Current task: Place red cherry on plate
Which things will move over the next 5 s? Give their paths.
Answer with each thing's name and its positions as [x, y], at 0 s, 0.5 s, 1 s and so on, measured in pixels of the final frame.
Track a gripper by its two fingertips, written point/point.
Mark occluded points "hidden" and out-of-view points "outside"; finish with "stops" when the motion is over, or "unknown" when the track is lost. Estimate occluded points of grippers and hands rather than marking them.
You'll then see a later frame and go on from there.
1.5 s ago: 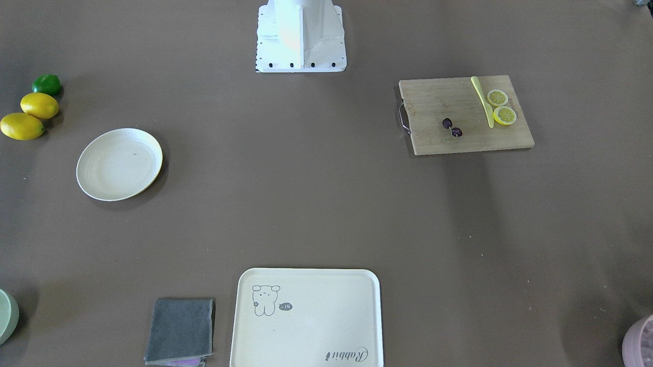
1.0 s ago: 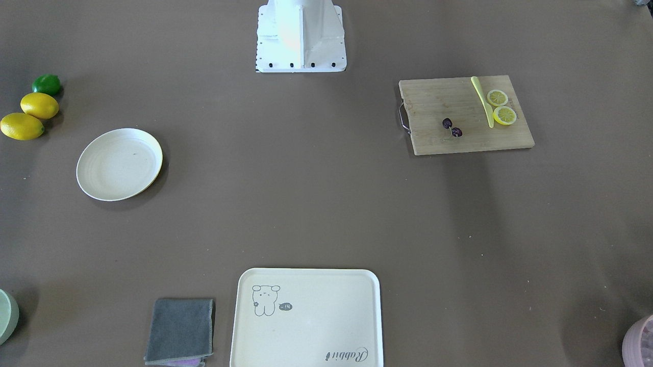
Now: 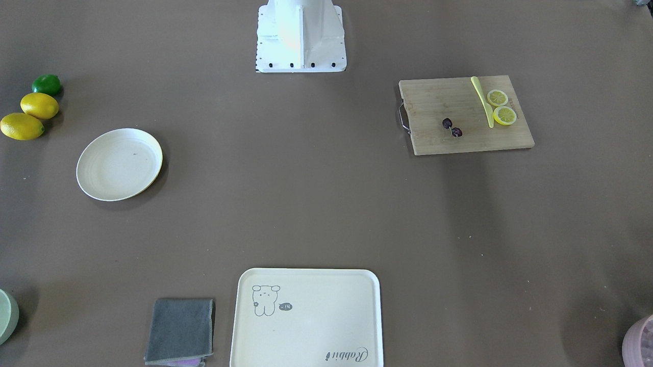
robot's right gripper: outside outside outside outside outside outside outside [52, 174]/[12, 185] [93, 171]/[57, 184] [103, 171]/[69, 183] [93, 182]/[87, 184]

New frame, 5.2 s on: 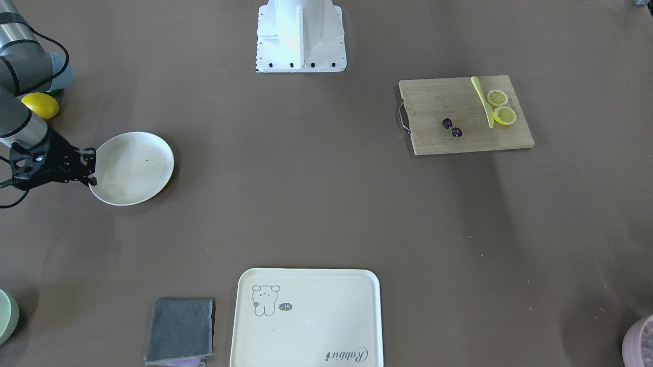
white round plate: [131, 168] [154, 166] [178, 164] [219, 161] [264, 159] [309, 157] [318, 157] stops
robot's left gripper: outside outside outside outside outside outside outside [594, 150]/[564, 152] [507, 137]/[479, 142] [472, 122]/[443, 129] [462, 119]/[435, 125]
robot's right gripper: [94, 183]/[91, 184] [94, 177]/[93, 178] [149, 178]/[147, 178] [240, 170]/[239, 171] [277, 163]/[275, 164] [283, 163]/[276, 165] [281, 167]/[250, 177] [238, 187]/[204, 197] [185, 202]/[149, 213] [157, 207]/[120, 219] [151, 207]/[114, 219]

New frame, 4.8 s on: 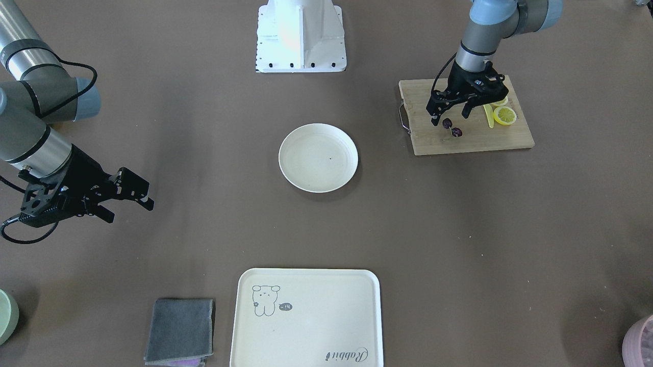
pair of dark red cherries: [452, 127] [452, 128] [452, 129] [440, 135] [414, 141] [363, 147] [336, 154] [328, 156] stops
robot's left gripper: [464, 119]/[435, 125] [458, 122]/[438, 127] [451, 125]/[445, 127] [454, 127]/[452, 128] [410, 135]/[407, 136] [348, 136]/[345, 136] [327, 145]/[324, 145] [343, 148]/[318, 149] [427, 174]/[387, 173] [589, 200]/[540, 202] outside
robot's right gripper: [151, 208]/[114, 219] [151, 207]/[114, 219] [152, 206]/[115, 218] [152, 206]/[115, 218] [149, 207]/[112, 219] [144, 209]/[107, 219] [143, 209]/[106, 219] [143, 209]/[106, 219] [96, 222]/[52, 231] outside outside

